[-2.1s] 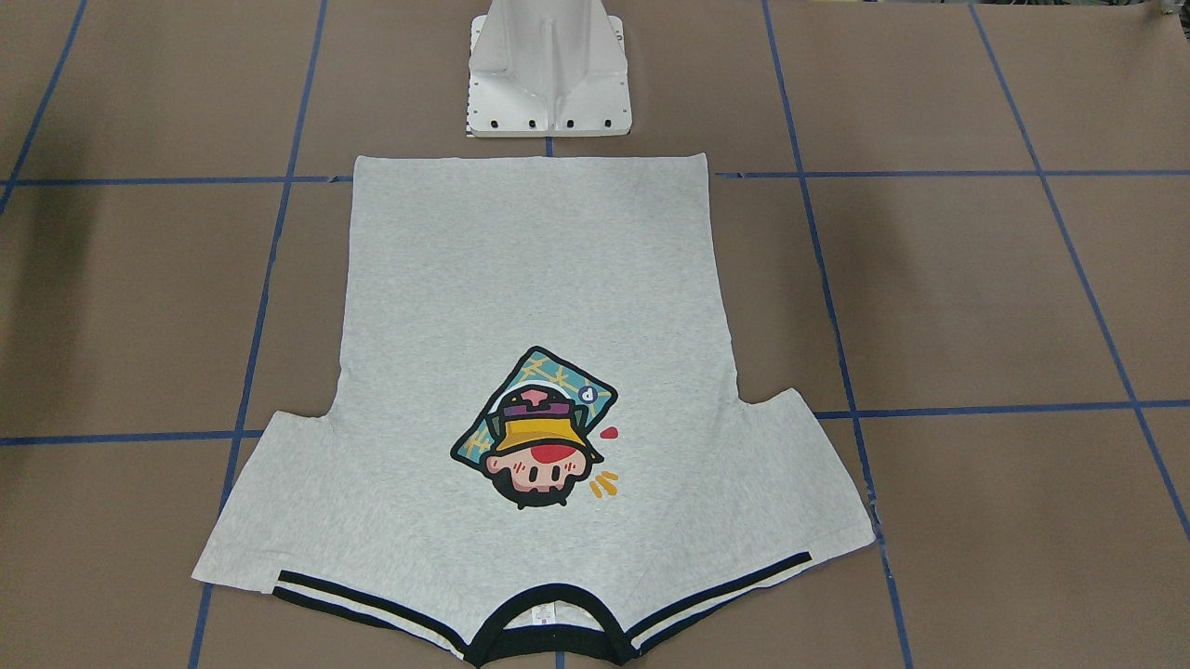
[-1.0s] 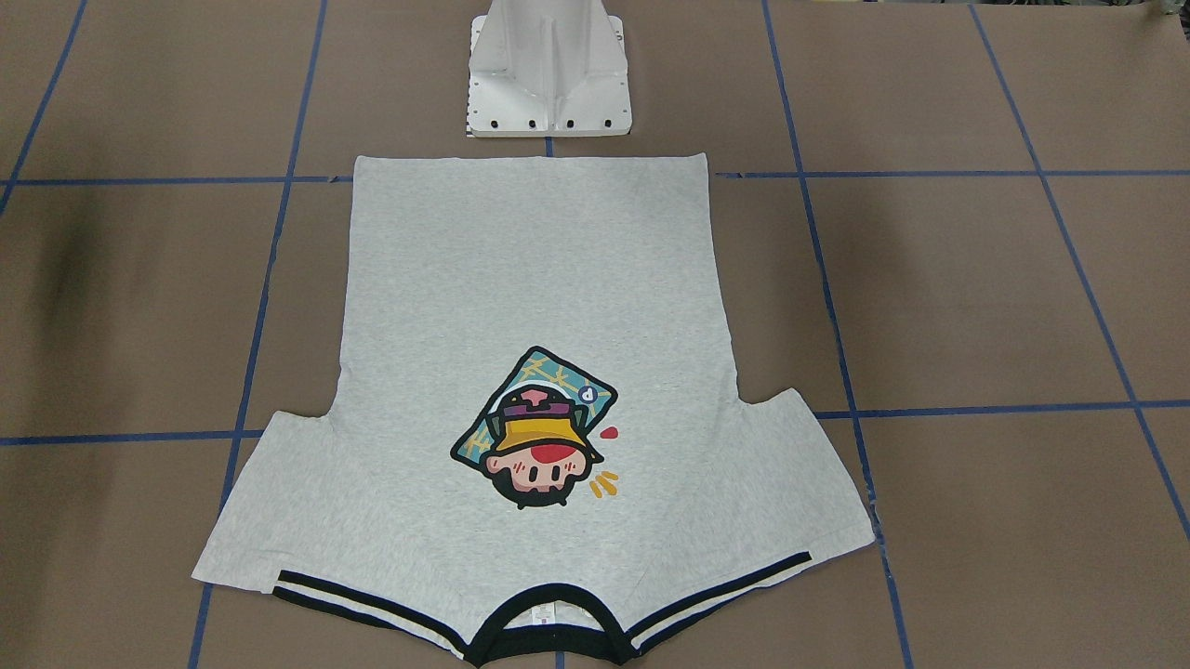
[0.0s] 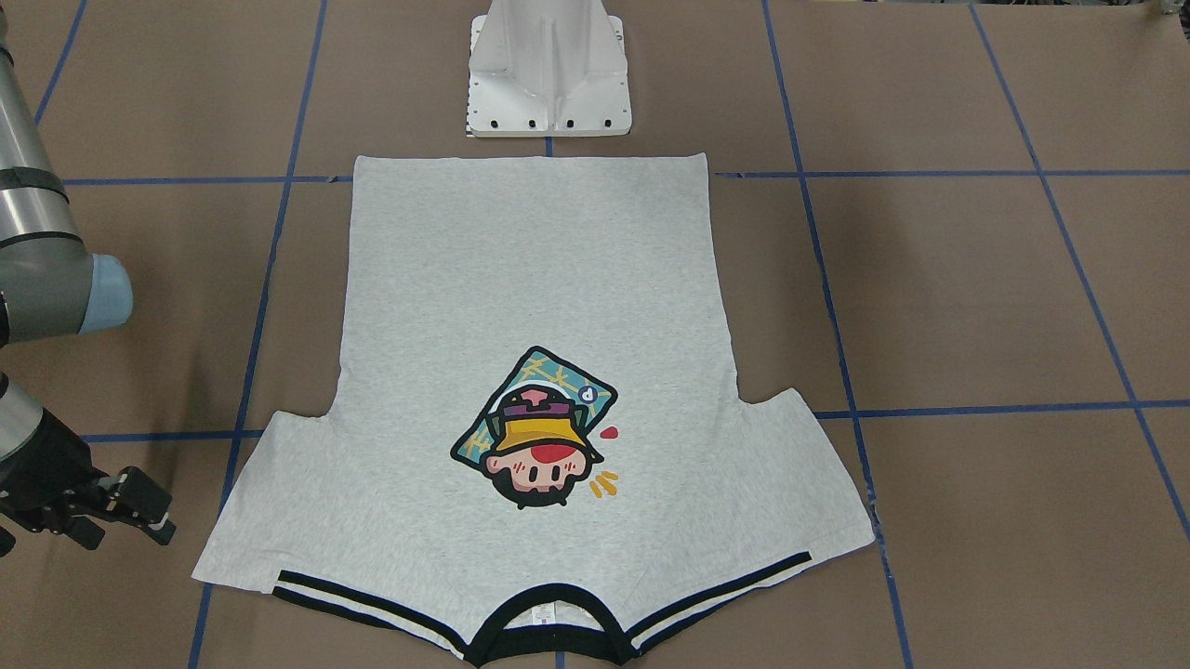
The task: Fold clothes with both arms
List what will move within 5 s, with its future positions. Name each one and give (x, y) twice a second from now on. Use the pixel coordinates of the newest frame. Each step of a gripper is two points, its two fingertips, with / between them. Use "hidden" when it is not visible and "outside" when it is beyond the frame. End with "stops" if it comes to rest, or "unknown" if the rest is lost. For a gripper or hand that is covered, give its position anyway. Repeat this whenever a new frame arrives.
robot's left gripper: outside outside outside outside outside outside outside outside (1188, 310)/(1114, 285) (1028, 386)/(962, 362) (928, 452)/(864, 440)
robot's right gripper: (169, 536)/(99, 542) (218, 556)/(156, 551) (233, 578)/(170, 571) (228, 589)/(184, 584) (213, 573)/(212, 573) (290, 563)/(290, 563) (395, 579)/(394, 579) (445, 574)/(425, 568) (459, 530)/(394, 521) (365, 420)/(299, 412) (309, 350)/(245, 348)

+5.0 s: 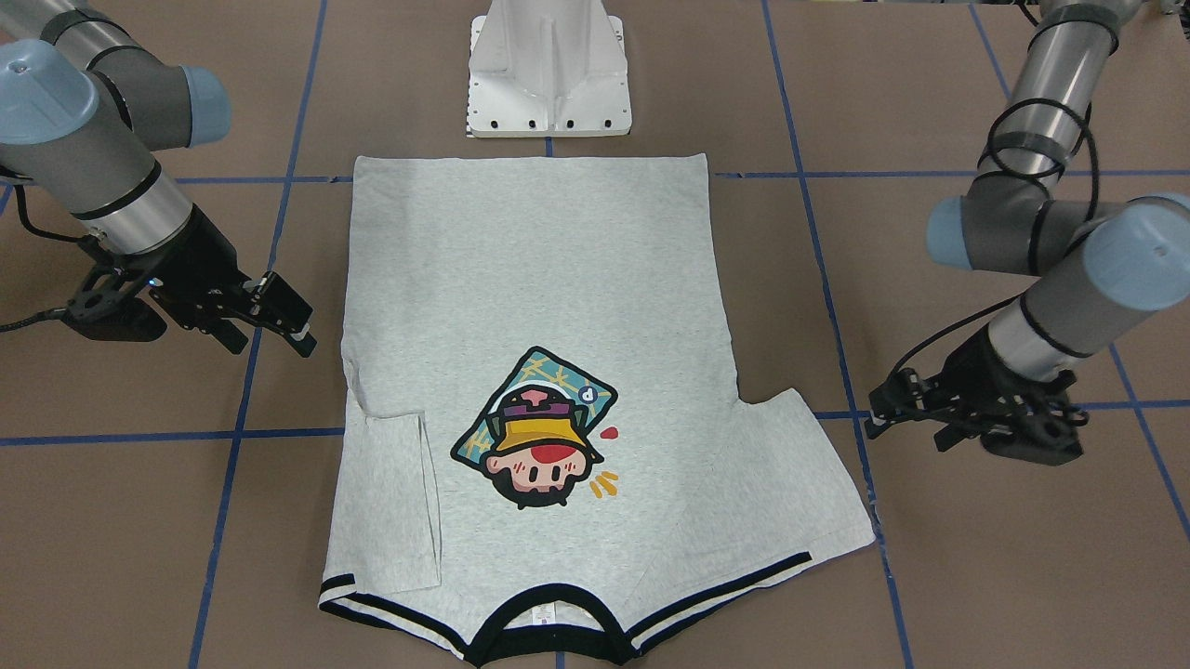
robot's left gripper: (934, 445)/(870, 433) (916, 508)/(859, 503) (903, 526)/(852, 522) (888, 525)/(846, 522) (876, 522)/(841, 519) (837, 523)/(836, 523) (743, 502)/(741, 502) (677, 524)/(674, 524) (677, 513)/(639, 510) (694, 390)/(646, 377) (678, 324)/(630, 308)
robot's right gripper: (311, 352)/(247, 350) (303, 333)/(239, 334) (302, 331)/(238, 332) (292, 333)/(229, 334) (289, 336)/(226, 337) (282, 341)/(218, 341) (276, 341)/(213, 341) (275, 344)/(211, 343) (306, 335)/(243, 335) (367, 286)/(311, 281) (402, 200)/(356, 185)

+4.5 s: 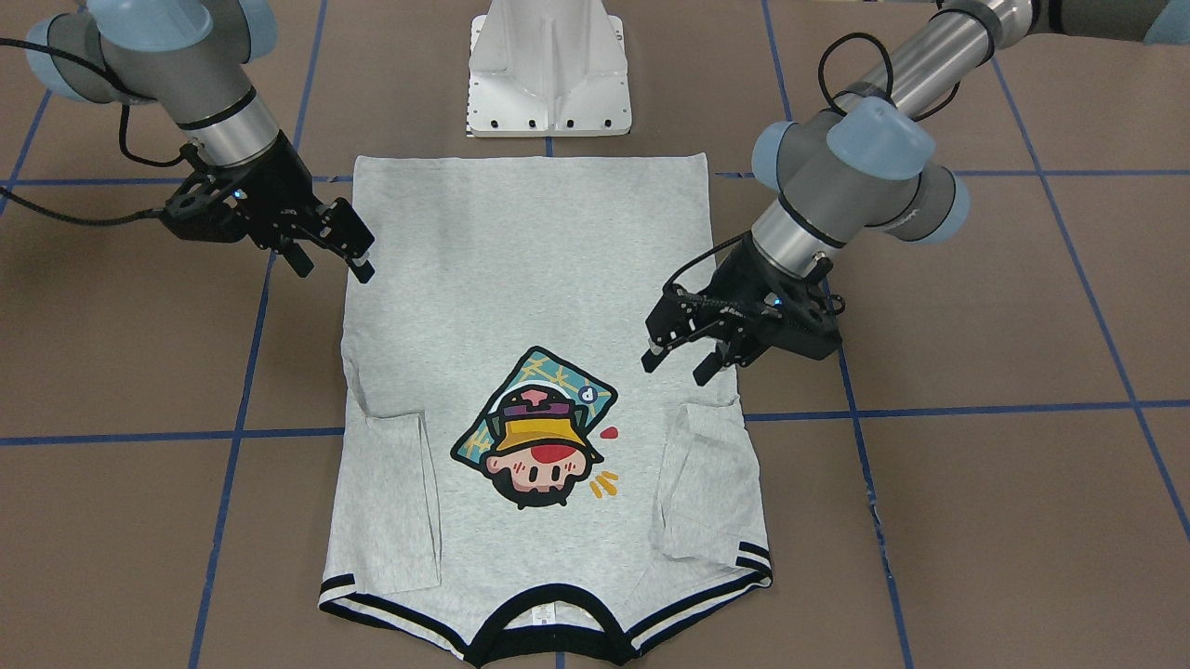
robot's left gripper: (693, 382)/(645, 369) (678, 323)/(630, 307) (677, 322)/(630, 307) (677, 323)/(630, 308) (678, 323)/(631, 309) (678, 323)/(631, 309) (667, 297)/(622, 289) (686, 201)/(644, 198) (709, 156)/(673, 161) (716, 160)/(681, 168) (715, 160)/(682, 169)
robot's right gripper: (369, 279)/(313, 274) (405, 196)/(360, 179) (403, 166)/(364, 145) (385, 171)/(356, 149) (380, 175)/(354, 155) (371, 169)/(364, 164) (372, 160)/(371, 160) stops

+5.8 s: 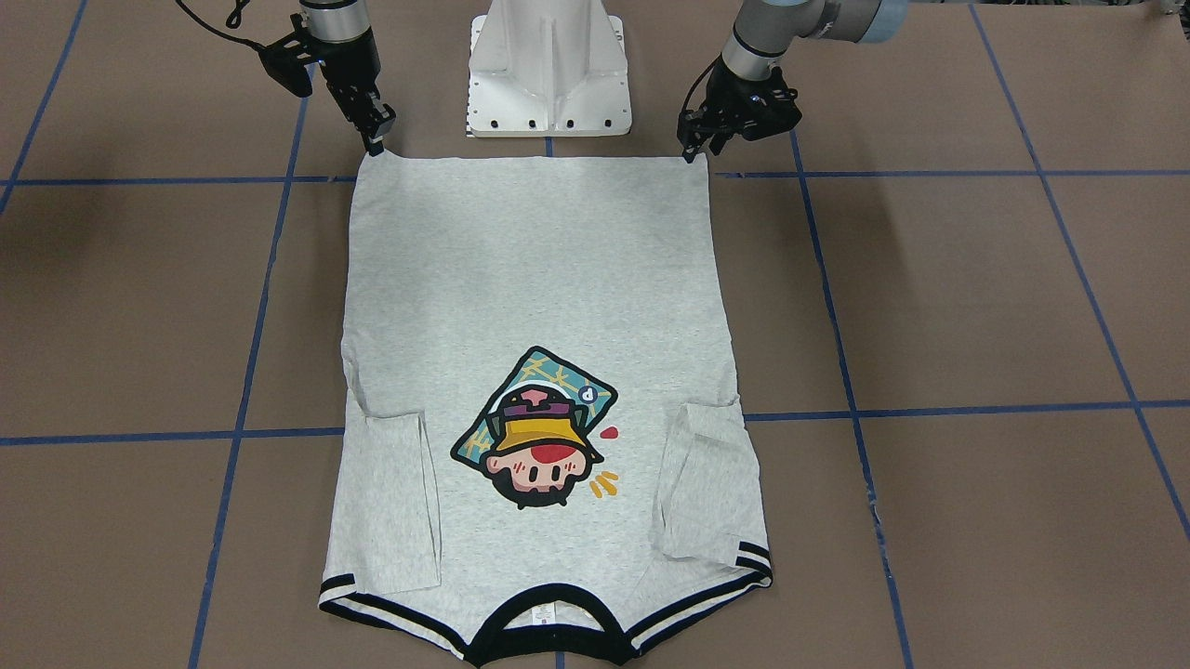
grey printed T-shirt: (539, 400) (539, 398) (539, 396) (545, 363) (547, 347) (551, 382) (555, 418) (558, 446) stops
robot's left gripper: (710, 156)/(684, 163) (700, 160)/(694, 162) (691, 147)/(690, 147) (700, 95)/(699, 95) (697, 85)/(696, 85) (717, 222)/(716, 222) (780, 335)/(779, 335) (796, 438)/(795, 438) (796, 486)/(795, 487) (798, 501)/(797, 501) (806, 500)/(781, 504)
robot's right gripper: (376, 155)/(375, 154) (375, 156)/(374, 155) (373, 151)/(372, 151) (369, 111)/(368, 111) (356, 109)/(355, 109) (365, 193)/(364, 192) (326, 331)/(325, 330) (329, 435)/(327, 434) (340, 508)/(339, 507) (337, 541)/(336, 541) (365, 536)/(336, 522)

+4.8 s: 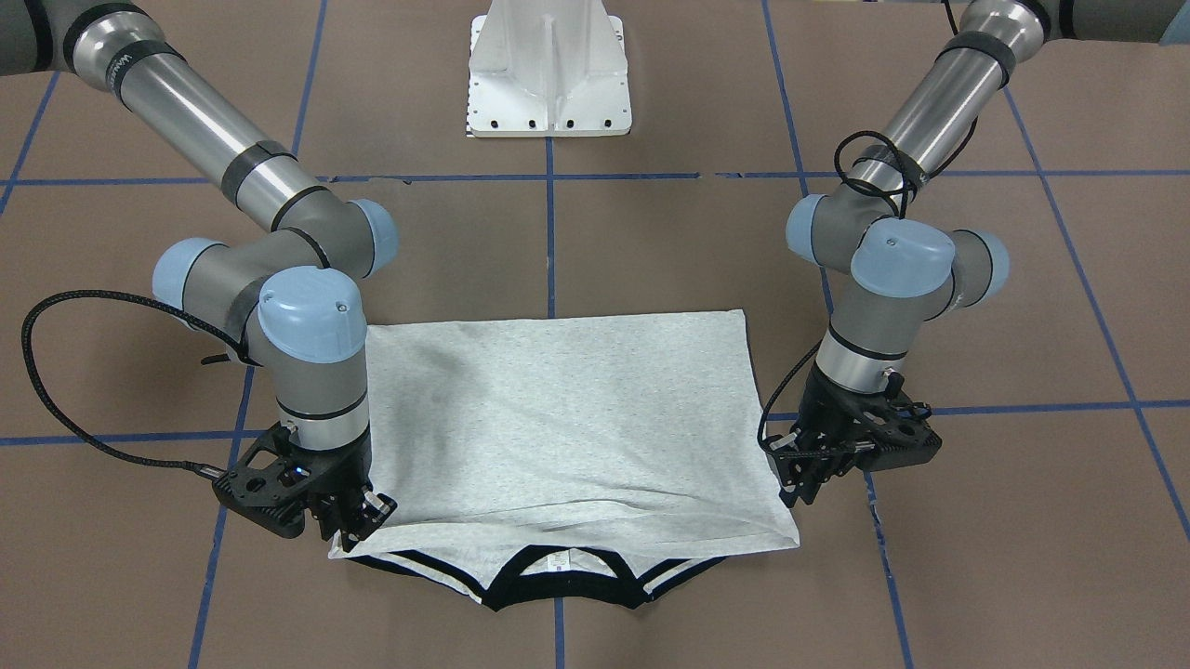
grey printed T-shirt: (560, 450) (560, 450) (560, 450) (560, 450) (560, 450) (560, 450) (527, 399) (507, 351) (491, 304) (475, 258) (474, 255)
robot's left gripper: (797, 502)/(791, 503) (809, 498)/(774, 503) (809, 497)/(773, 502) (807, 497)/(771, 502) (805, 498)/(770, 502) (804, 497)/(768, 501) (778, 470)/(741, 471) (713, 337)/(669, 326) (695, 253)/(646, 238) (677, 229)/(632, 231) (684, 224)/(641, 236)
robot's right gripper: (346, 542)/(339, 538) (379, 460)/(320, 440) (365, 358)/(318, 336) (376, 349)/(335, 325) (376, 343)/(354, 330) (368, 332)/(367, 332) (367, 247)/(365, 247) (392, 117)/(390, 116) (394, 42)/(376, 33) (417, 83)/(365, 59) (403, 173)/(346, 150)

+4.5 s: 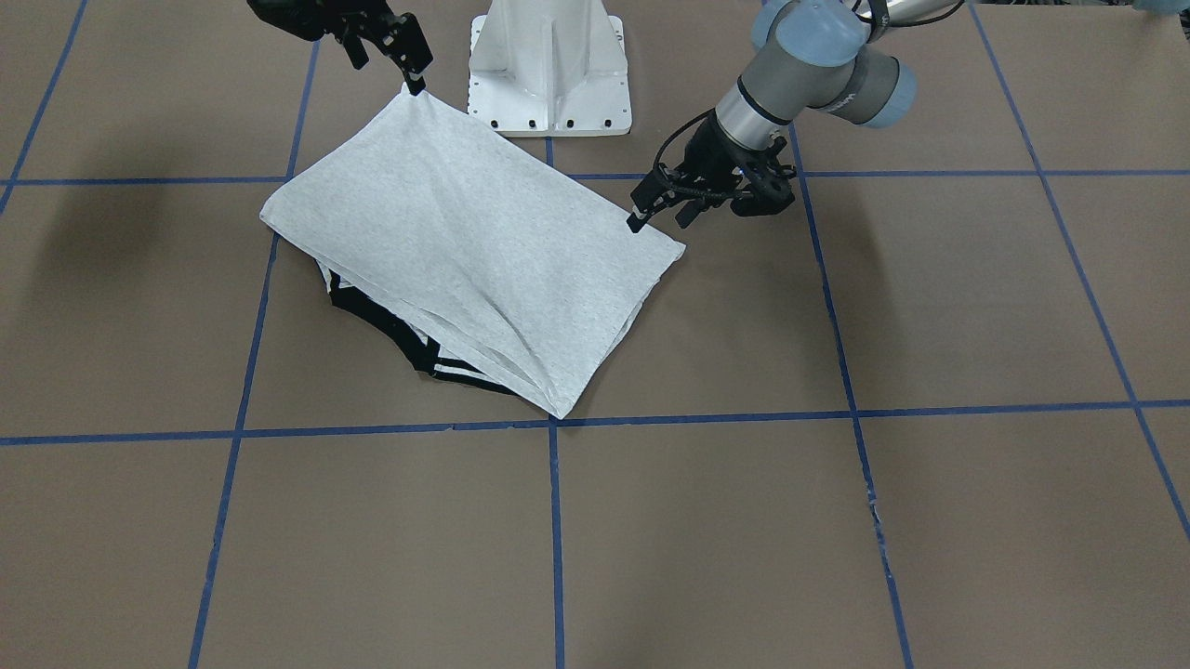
grey printed T-shirt: (474, 255) (474, 255) (474, 255) (474, 255) (476, 256) (477, 257) (489, 274) (522, 320) (532, 352) (537, 368) (542, 383)
robot's left gripper: (677, 228)/(632, 231) (685, 224)/(642, 236) (684, 226)/(647, 239) (681, 236)/(649, 246) (682, 243)/(654, 252) (671, 251)/(668, 252) (688, 280)/(687, 281) (712, 384)/(711, 385) (656, 475)/(655, 476) (658, 521)/(657, 522) (678, 550)/(675, 551)
robot's right gripper: (417, 91)/(364, 67) (403, 176)/(346, 153) (407, 204)/(351, 181) (407, 208)/(351, 184) (407, 210)/(351, 186) (409, 212)/(353, 188) (410, 212)/(354, 188) (410, 213)/(354, 189) (421, 223)/(366, 201) (430, 231)/(376, 211) (437, 229)/(383, 210)

